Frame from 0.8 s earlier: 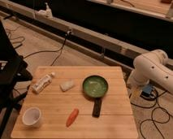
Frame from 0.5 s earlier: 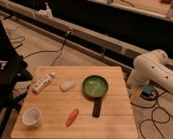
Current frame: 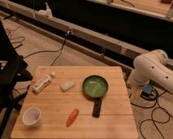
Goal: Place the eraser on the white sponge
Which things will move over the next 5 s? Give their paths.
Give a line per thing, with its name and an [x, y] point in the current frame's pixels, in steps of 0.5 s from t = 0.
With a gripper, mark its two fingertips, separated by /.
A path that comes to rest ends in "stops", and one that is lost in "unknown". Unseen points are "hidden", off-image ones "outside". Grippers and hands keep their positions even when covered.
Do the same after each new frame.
black eraser: [97, 108] [97, 108] [97, 108] [97, 108] [97, 108] [97, 108] [97, 108] [97, 108] [97, 108] [97, 107] [98, 95]
robot's right gripper: [134, 99]/[130, 83] [134, 99]/[130, 83] [134, 99]/[130, 83] [133, 98]/[129, 82] [119, 98]/[111, 83] [111, 108]/[98, 96] [109, 110]/[97, 99] [104, 113]/[91, 102] [102, 116]/[90, 106] [98, 112]/[95, 108] [97, 99]/[97, 99]

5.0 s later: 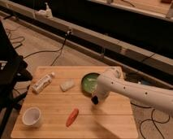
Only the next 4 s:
black eraser: [98, 95] [91, 83] [85, 70] [84, 70] [77, 71] [70, 75] [65, 81] [67, 82] [66, 83]
robot's right gripper: [97, 99]/[97, 99] [98, 86]/[98, 85] [84, 75]/[83, 74] [84, 75]/[83, 74] [77, 74]/[76, 74] [68, 79]/[67, 79] [69, 87]/[61, 82] [71, 89]/[61, 81] [72, 85]/[62, 77]

